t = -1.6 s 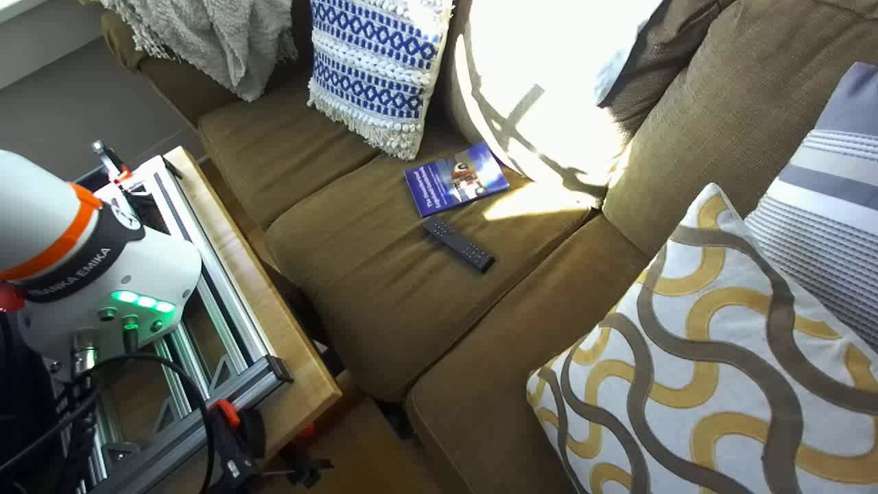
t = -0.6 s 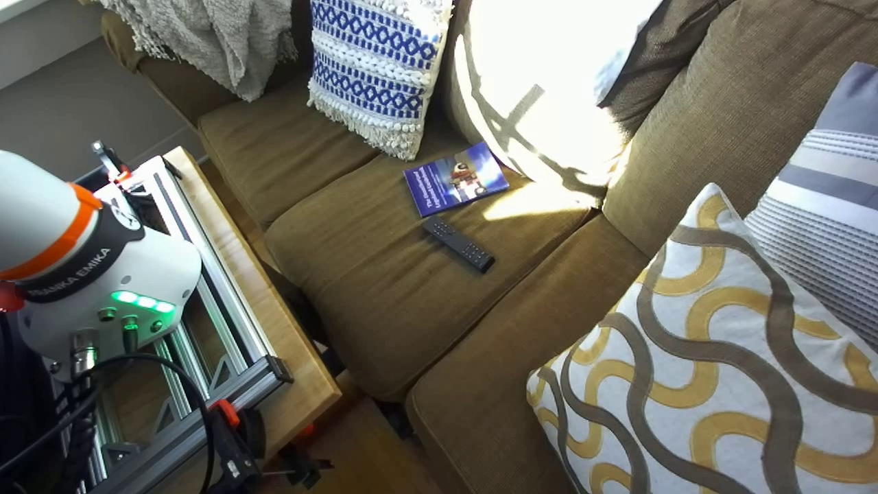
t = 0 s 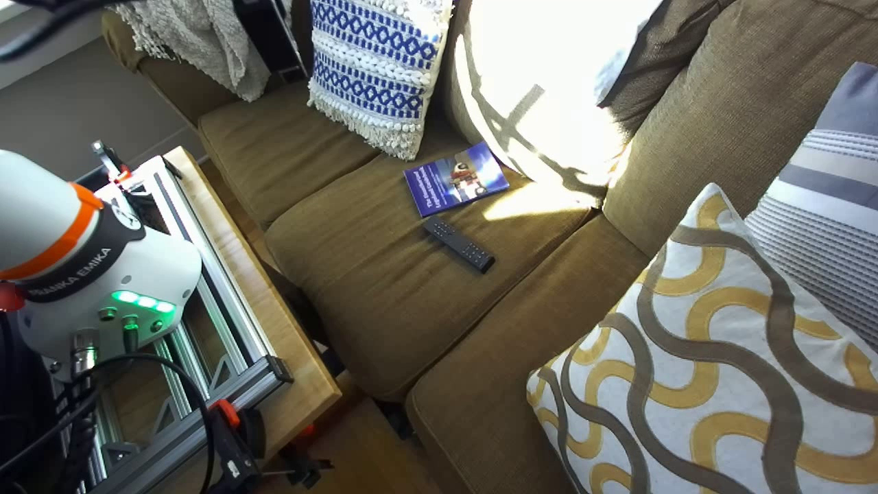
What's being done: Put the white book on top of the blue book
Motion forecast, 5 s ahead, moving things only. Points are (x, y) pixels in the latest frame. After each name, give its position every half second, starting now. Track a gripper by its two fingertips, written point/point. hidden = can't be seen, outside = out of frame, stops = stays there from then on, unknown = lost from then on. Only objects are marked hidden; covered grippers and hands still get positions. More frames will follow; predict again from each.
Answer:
gripper: (299, 78)/(275, 12) (361, 117)/(332, 61) (365, 118)/(335, 62) (380, 157)/(356, 105) (415, 178)/(391, 134) (441, 198)/(420, 160) (443, 192)/(422, 153) (461, 201)/(444, 166) (463, 210)/(449, 177) (464, 212)/(456, 191) (462, 198)/(459, 192)

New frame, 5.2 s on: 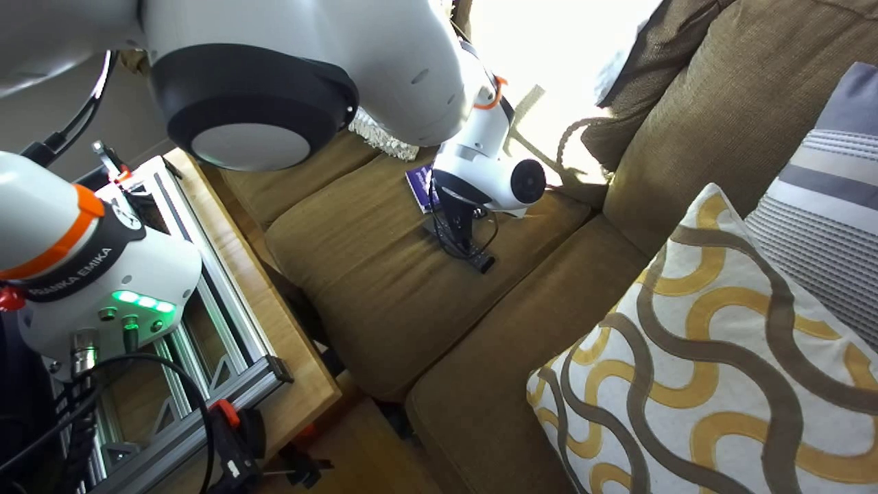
blue book: (458, 180) (470, 190) (492, 208) (512, 223) (520, 224) stops
black remote control: (458, 244) (462, 249) (480, 266) (496, 280) stops
gripper: (461, 196)/(460, 192) (472, 205)/(470, 200) (503, 228)/(500, 223) (520, 235)/(517, 230) (528, 225)/(523, 218) (527, 231)/(508, 207) (518, 246)/(494, 215) (500, 232)/(479, 199) (465, 208)/(453, 173) (452, 206)/(444, 171) (454, 207)/(446, 173)

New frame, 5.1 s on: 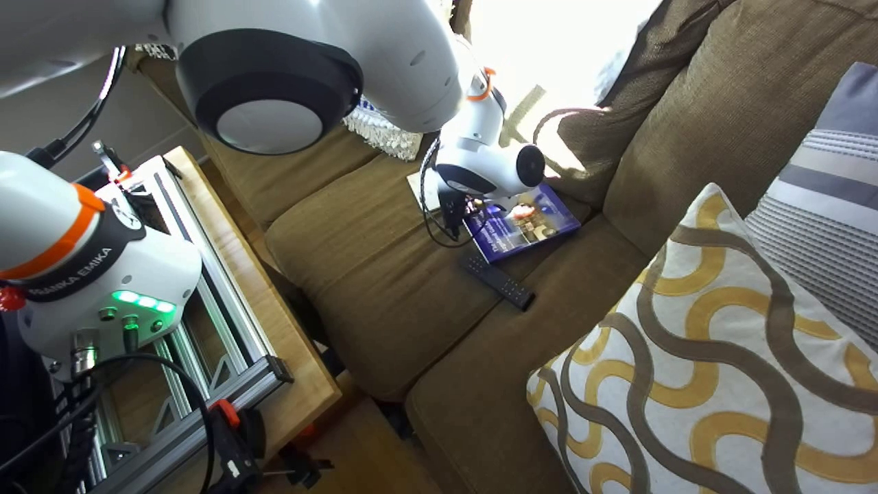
white book: (449, 182) (449, 182) (464, 193) (481, 204) (495, 214) hidden (516, 220) (512, 220) (506, 212) stops
gripper: (454, 206)/(446, 173) (453, 199)/(448, 182) (454, 186)/(453, 181) (476, 187)/(475, 183) (503, 205)/(500, 201) (509, 220)/(507, 215) (521, 221)/(519, 217) (519, 221)/(517, 217) (524, 237)/(513, 218) (535, 247)/(517, 213) (541, 231)/(521, 195)

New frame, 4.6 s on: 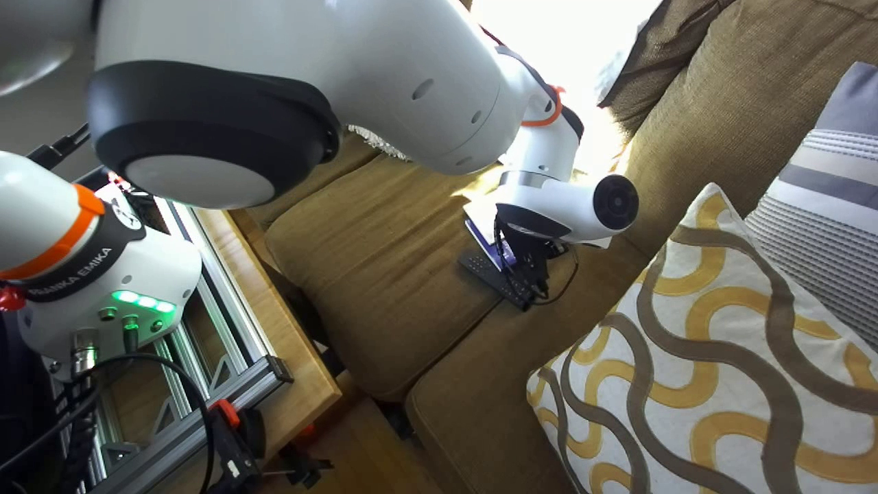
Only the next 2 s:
gripper: (538, 245)/(519, 211) (539, 229)/(519, 192) (527, 224)/(506, 182) (517, 216)/(496, 173) (516, 216)/(496, 173)

